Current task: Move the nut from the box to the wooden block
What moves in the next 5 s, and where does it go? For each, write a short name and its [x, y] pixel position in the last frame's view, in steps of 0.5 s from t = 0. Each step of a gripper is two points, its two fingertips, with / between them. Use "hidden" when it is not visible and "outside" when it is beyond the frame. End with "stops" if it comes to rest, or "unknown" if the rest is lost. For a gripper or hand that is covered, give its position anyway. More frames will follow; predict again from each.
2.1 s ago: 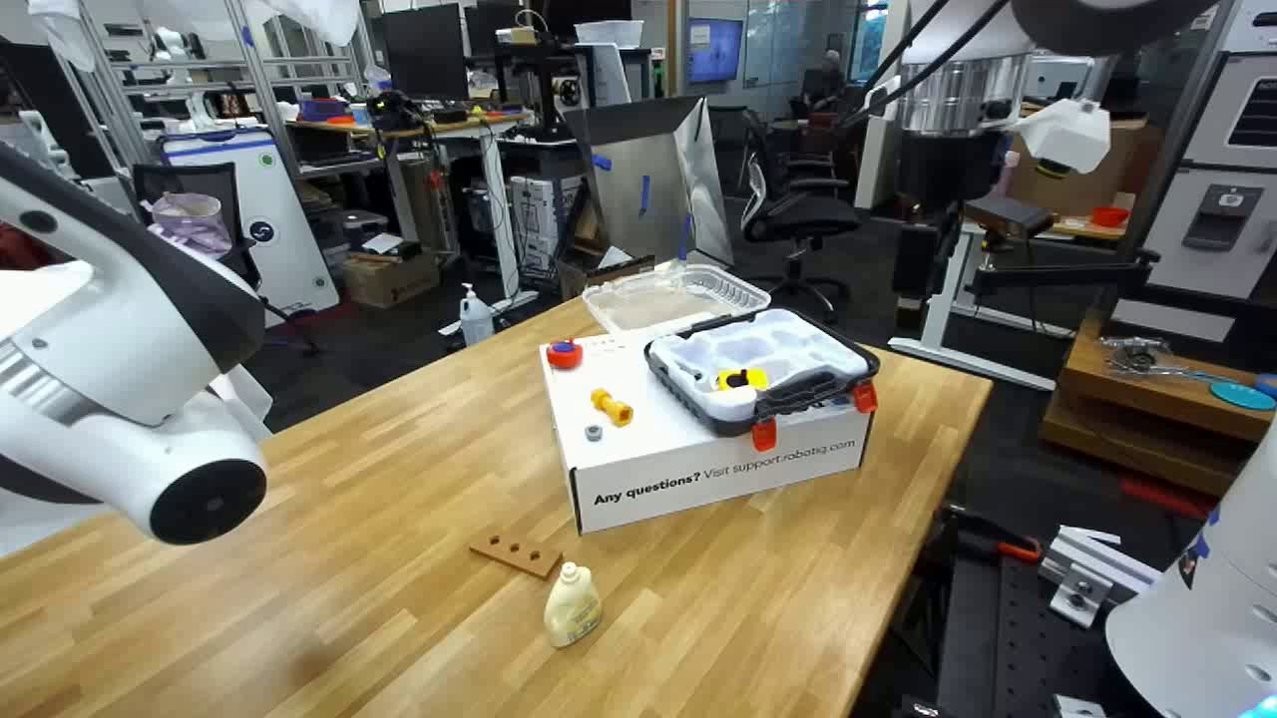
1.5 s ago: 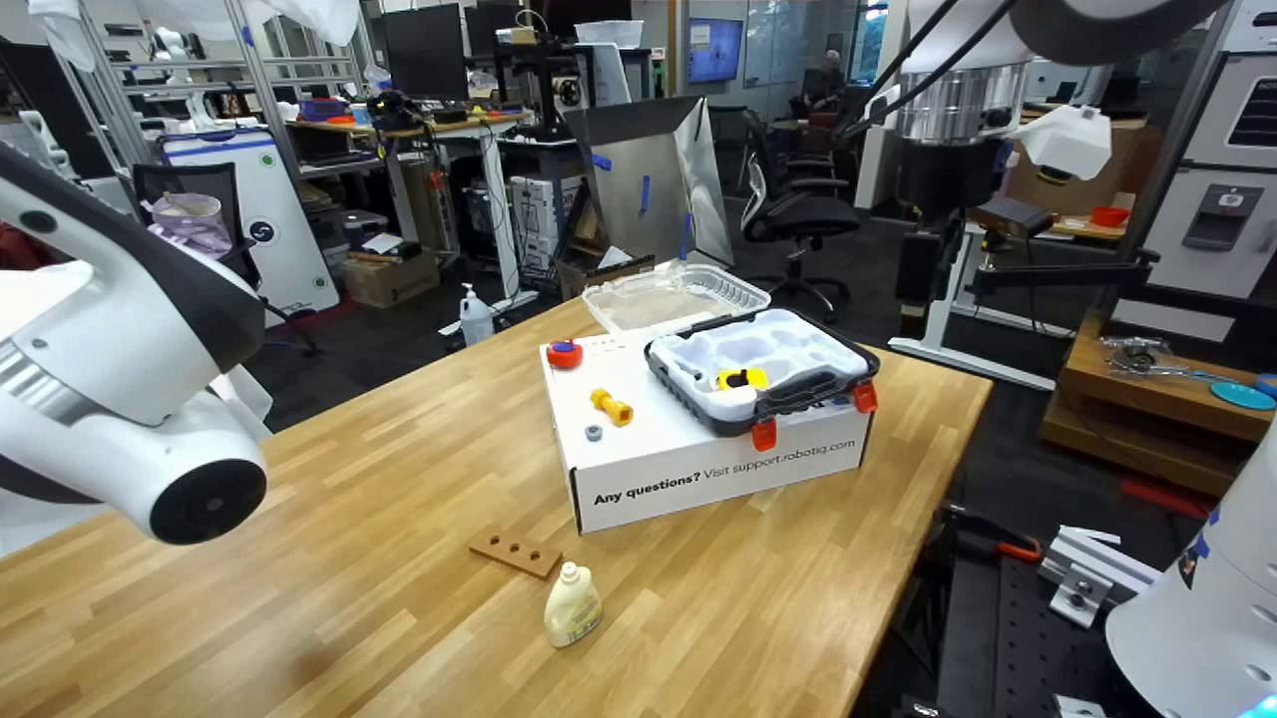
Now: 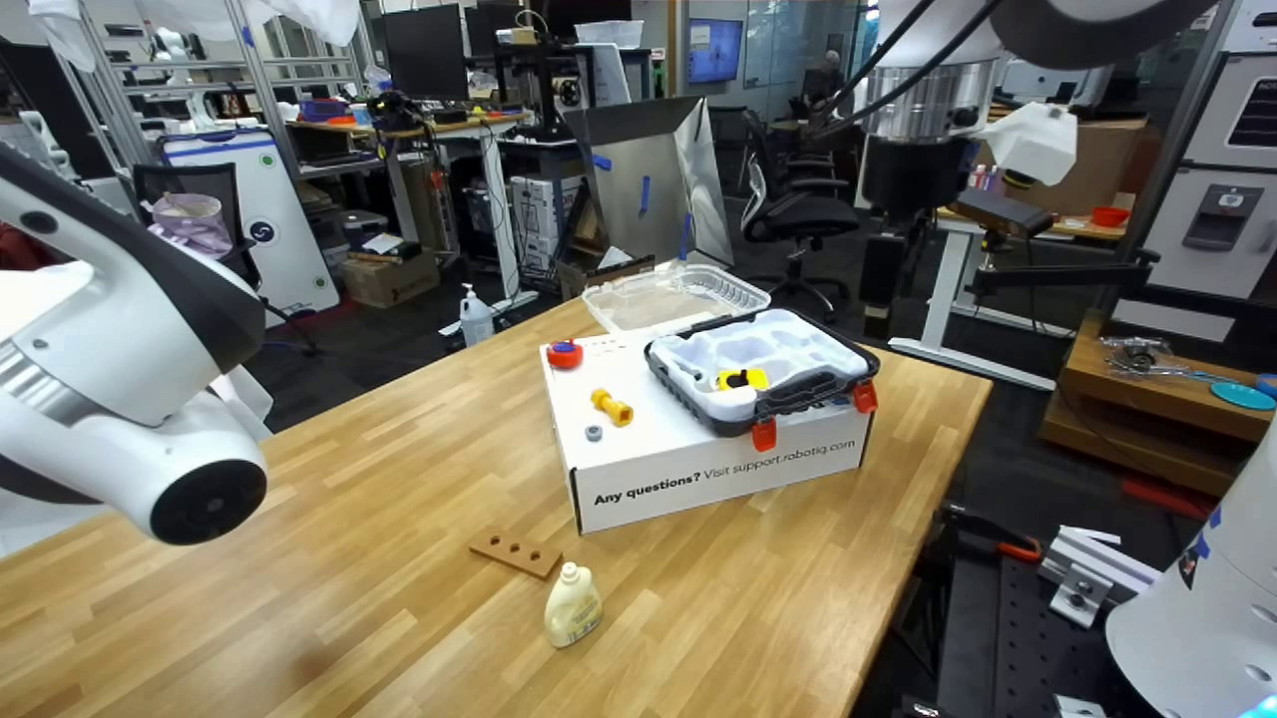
gripper: [898, 292]/[878, 331] [795, 312]/[775, 357] [802, 307]/[781, 352] [796, 307]/[777, 352] [697, 308]/[676, 351] [622, 346]/[596, 389] [620, 347]/[594, 391] [616, 350]/[589, 393] [605, 378]/[578, 422] [605, 386]/[577, 427] [604, 416]/[572, 456]

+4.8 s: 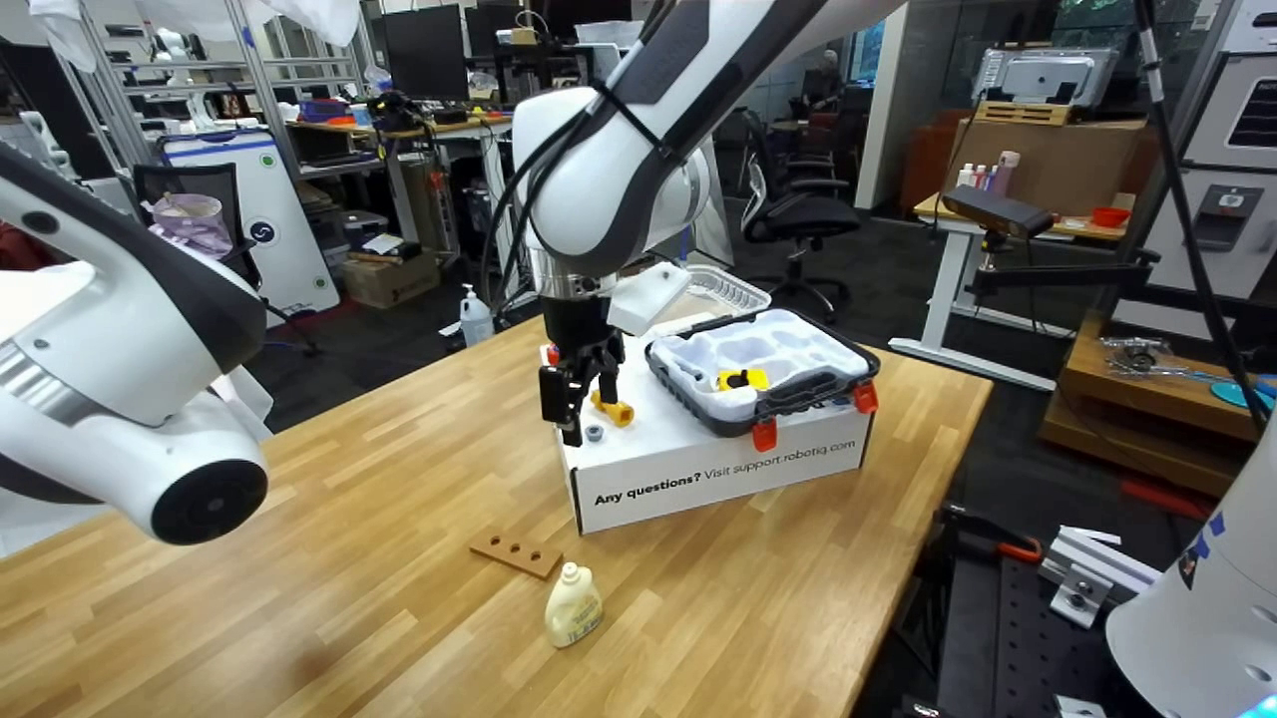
gripper: [606, 401]/[575, 440] [604, 423]/[572, 464] [601, 416]/[569, 454] [602, 423]/[570, 461] [603, 424]/[572, 462] [605, 422]/[574, 459] [601, 408]/[571, 443] [604, 416]/[574, 453] [600, 425]/[577, 455] [594, 435]/[586, 446] [581, 418]/[572, 429]

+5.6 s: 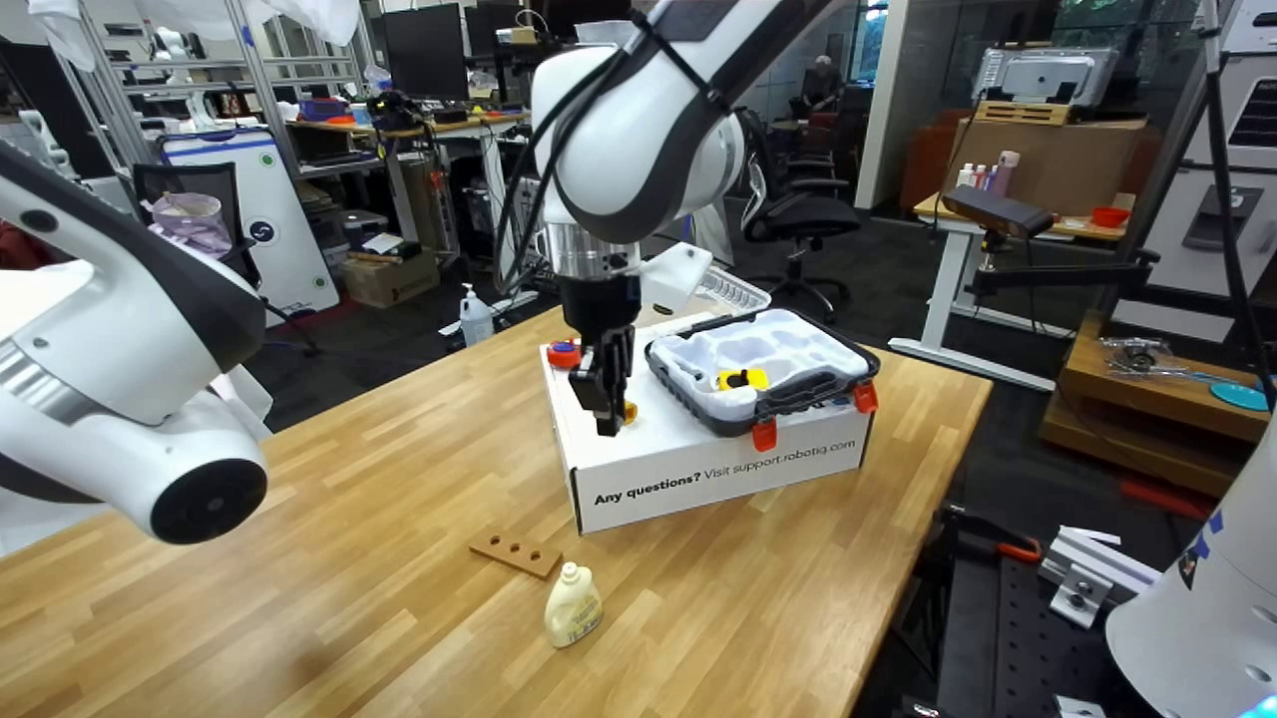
small grey nut: [613, 425] hidden hidden hidden hidden hidden hidden [513, 488] [506, 492] stops
gripper: [614, 418]/[608, 430] [647, 478]/[643, 493] [644, 539]/[644, 557] [624, 518]/[624, 536] [599, 476]/[599, 492] [557, 465]/[555, 480] [529, 475]/[526, 489] [510, 475]/[506, 489] [504, 486]/[497, 501] stops

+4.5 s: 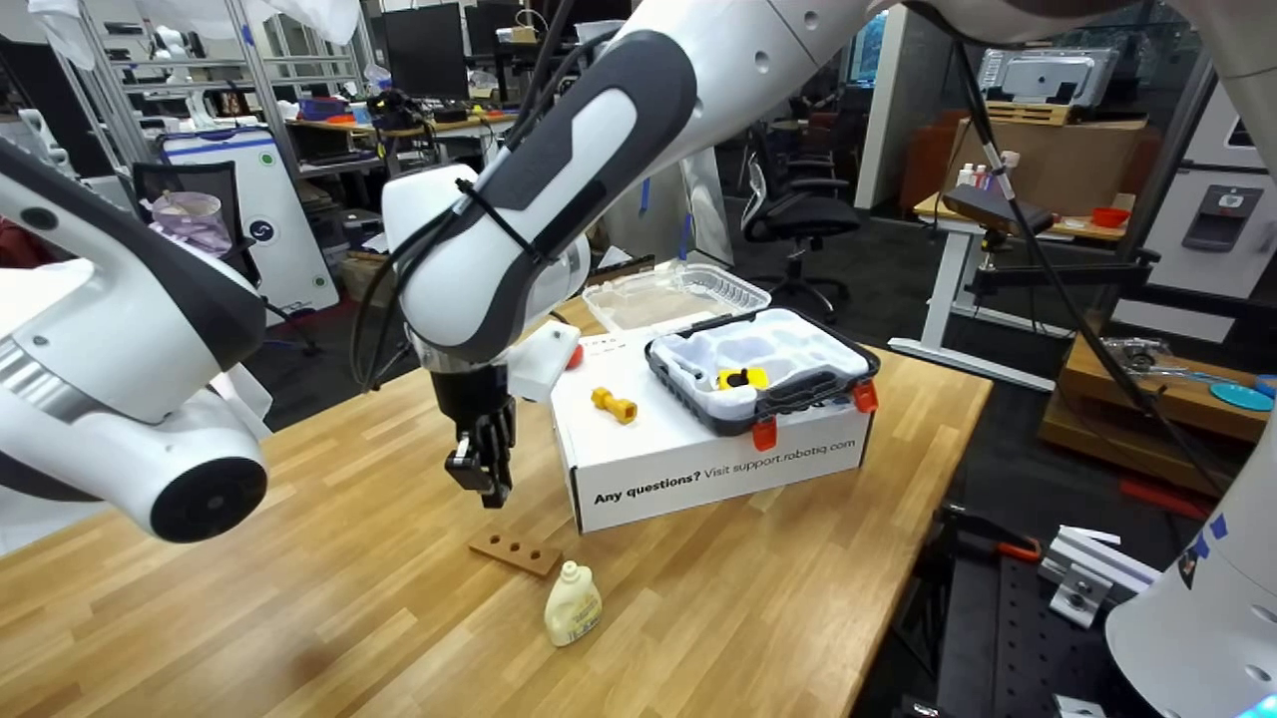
small grey nut: [499, 497] [499, 497] [501, 503] [505, 512] [505, 548] [494, 539] stops
gripper: [502, 488]/[495, 503] [501, 489]/[494, 503] [500, 488]/[493, 502] [505, 501]/[499, 515] [507, 536]/[503, 552] [494, 526]/[489, 541] stops

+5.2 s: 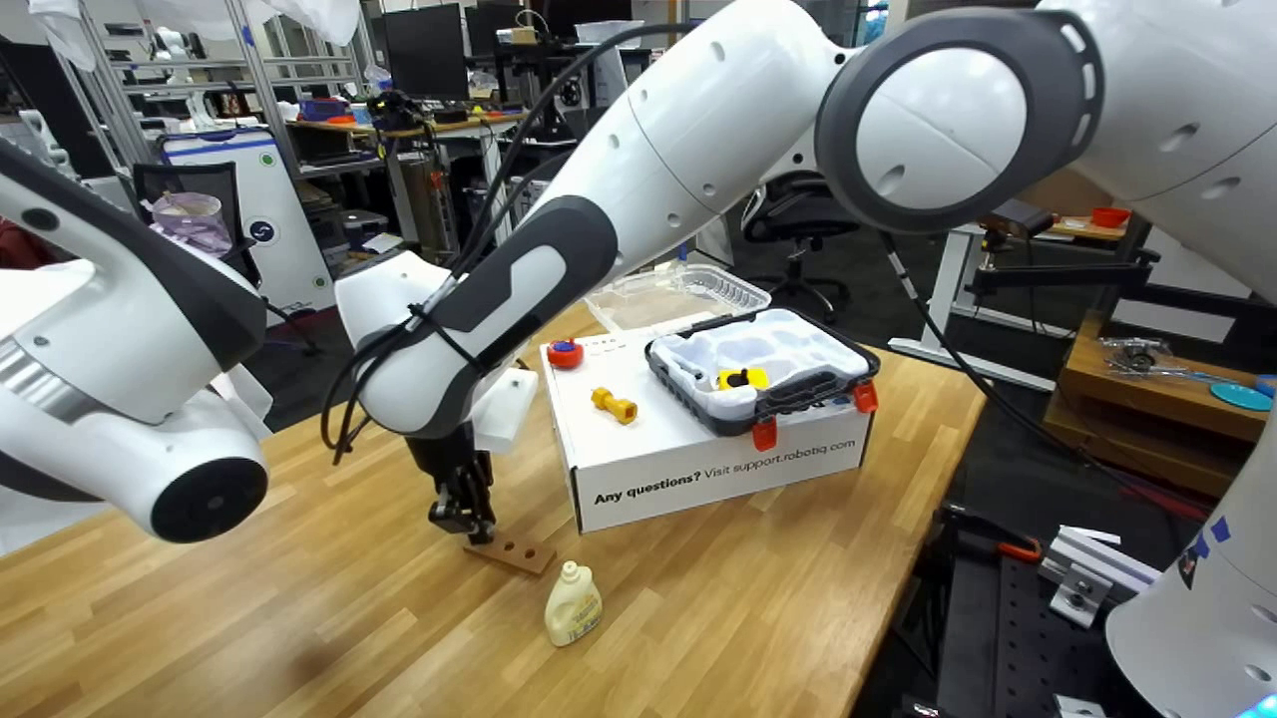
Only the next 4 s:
gripper: [487, 523]/[482, 538] [490, 527]/[485, 542] [490, 527]/[485, 542] [489, 530]/[481, 554] [486, 524]/[470, 574] [482, 489]/[464, 537] [504, 467]/[487, 517] [540, 481]/[525, 534] [539, 483]/[524, 535]

